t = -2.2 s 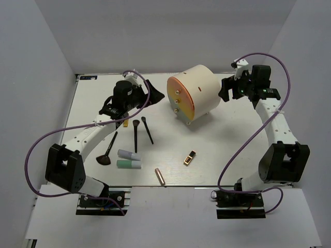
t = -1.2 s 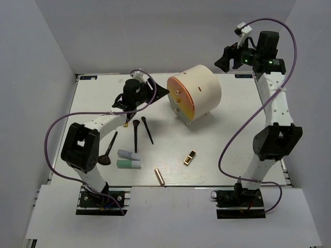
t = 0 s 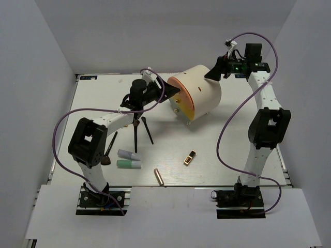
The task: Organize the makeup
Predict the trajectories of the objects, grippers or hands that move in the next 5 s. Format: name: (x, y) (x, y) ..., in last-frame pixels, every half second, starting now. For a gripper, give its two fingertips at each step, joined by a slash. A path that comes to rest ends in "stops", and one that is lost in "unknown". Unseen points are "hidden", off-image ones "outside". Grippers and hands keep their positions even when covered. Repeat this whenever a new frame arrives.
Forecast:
orange drawer: (183, 93) (183, 93) (183, 93) (181, 94) (178, 95) stops
black lipstick with gold trim: (190, 158) (190, 158) (190, 158) (190, 158) (190, 158) (190, 158) (190, 158) (190, 158) (190, 158) (190, 158) (184, 146)
robot's left gripper: (175, 93)/(180, 90) (177, 96)/(181, 93) (178, 94)/(181, 92) (178, 93)/(180, 92) (169, 99)/(171, 98) (163, 103)/(171, 99) (152, 96)/(162, 92) (141, 109)/(144, 108) (134, 123)/(144, 119) (132, 128)/(141, 124) (139, 138)/(148, 135)
robot's right gripper: (205, 76)/(212, 71) (204, 78)/(210, 74) (205, 79)/(210, 75) (206, 78)/(210, 75) (206, 78)/(210, 75) (205, 80)/(211, 76) (208, 86)/(215, 81) (211, 129)/(211, 120) (197, 156)/(188, 142) (192, 160)/(184, 150) (190, 159)/(187, 156)

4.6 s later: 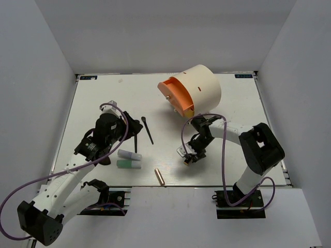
black lipstick with gold trim: (190, 158) (181, 142) (173, 91) (176, 87) (177, 92) (177, 95) (177, 95) (177, 95) hidden (178, 94) (178, 94)
rose gold lipstick tube: (159, 177) (159, 177) (160, 177) (159, 177) (159, 177) (159, 177) (159, 177) (162, 176) (183, 134) (187, 101) (178, 88)
robot's left gripper: (132, 130)/(142, 125) (144, 143)/(153, 140) (147, 147)/(156, 144) (149, 147)/(157, 143) (148, 154)/(157, 149) (150, 166)/(162, 161) (151, 176)/(163, 173) (159, 175)/(163, 174) (184, 127)/(188, 126) (185, 99)/(189, 98) (171, 79)/(174, 77)
robot's right gripper: (192, 162)/(186, 155) (181, 145)/(179, 141) (170, 93)/(172, 89) (174, 82)/(177, 80) (173, 83)/(178, 79) (191, 68)/(195, 66) (203, 73)/(207, 71) (208, 76)/(212, 74) (211, 81)/(216, 79) (216, 84)/(220, 82) (216, 86)/(220, 84)

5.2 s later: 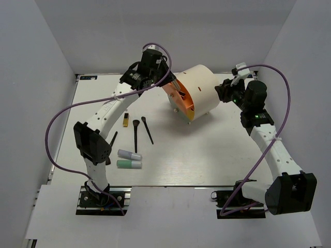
gold and black lipstick: (126, 120) (126, 120) (126, 120) (126, 120) (126, 120) (128, 120) (141, 91) (162, 68) (176, 73) (180, 81) (183, 94)
robot's left gripper: (171, 79)/(175, 78) (172, 82)/(179, 79) (167, 77)/(177, 72) (123, 98)/(128, 95) (122, 117)/(132, 115) (125, 119)/(129, 119) (138, 93)/(141, 92) (161, 67)/(163, 65) (175, 71)/(178, 68) (177, 80)/(180, 78) (175, 84)/(183, 79)

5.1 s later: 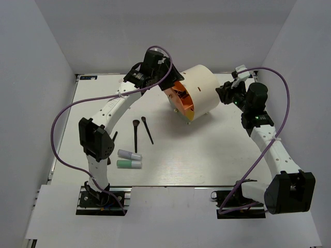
orange drawer: (177, 95) (177, 95) (177, 95) (178, 95) (181, 93) (184, 91) stops
robot's left gripper: (175, 84)/(183, 78) (171, 73)/(171, 73) (162, 101)/(167, 97) (167, 100)/(173, 96) (174, 94)/(179, 90) (175, 92)/(180, 88) (167, 95)/(169, 93) (171, 104)/(176, 100) (174, 102)/(178, 97) stops
robot's right gripper: (217, 88)/(221, 86) (212, 79)/(223, 75) (212, 71)/(221, 70) (210, 74)/(214, 74) (210, 75)/(212, 75) (209, 76)/(214, 76) (219, 74)/(225, 74) (221, 67)/(226, 64) (213, 68)/(219, 65) (216, 65)/(222, 63) (215, 68)/(221, 67)

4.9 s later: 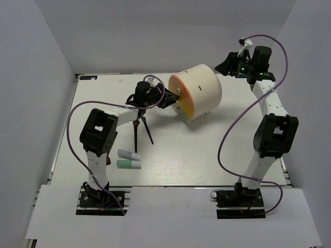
yellow drawer: (182, 102) (182, 102) (181, 102) (178, 103) (174, 103) (172, 104) stops
robot's left gripper: (176, 101)/(179, 97) (178, 102)/(180, 99) (178, 102)/(180, 100) (174, 105)/(176, 103) (166, 106)/(168, 104) (164, 108)/(166, 106) (159, 113)/(165, 106) (143, 102)/(149, 98) (134, 123)/(138, 121) (132, 127)/(141, 125) (134, 128)/(136, 128)
robot's right gripper: (215, 68)/(221, 66) (215, 69)/(220, 68) (215, 71)/(219, 70) (214, 72)/(220, 71) (211, 73)/(218, 71) (211, 69)/(218, 64) (200, 77)/(206, 70) (191, 88)/(198, 77) (184, 91)/(184, 90) (183, 94)/(184, 92) (183, 94)/(184, 92)

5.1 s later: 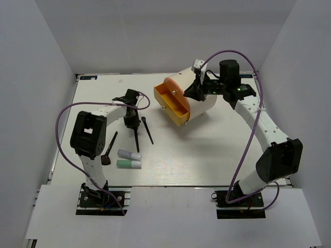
black round powder brush: (136, 135) (144, 118) (158, 97) (167, 92) (170, 95) (170, 104) stops
slim black makeup brush: (147, 130) (147, 130) (147, 130) (147, 130) (147, 130) (147, 130) (147, 130) (147, 130) (147, 130) (149, 123) (154, 111)
robot's left gripper: (134, 128)/(136, 127) (142, 107)/(144, 106) (154, 86)/(155, 85) (162, 84)/(163, 82) (165, 86)/(168, 82) (162, 83)/(164, 80) (149, 102)/(156, 98) (144, 128)/(153, 126) (144, 132)/(150, 130) (145, 133)/(146, 132) (159, 102)/(160, 101)
robot's right gripper: (183, 94)/(184, 92) (183, 94)/(184, 92) (184, 95)/(184, 93) (185, 96)/(186, 94) (186, 96)/(187, 94) (186, 96)/(187, 94) (185, 97)/(190, 88) (187, 95)/(193, 85) (188, 95)/(194, 85) (189, 94)/(196, 85) (191, 91)/(195, 86)

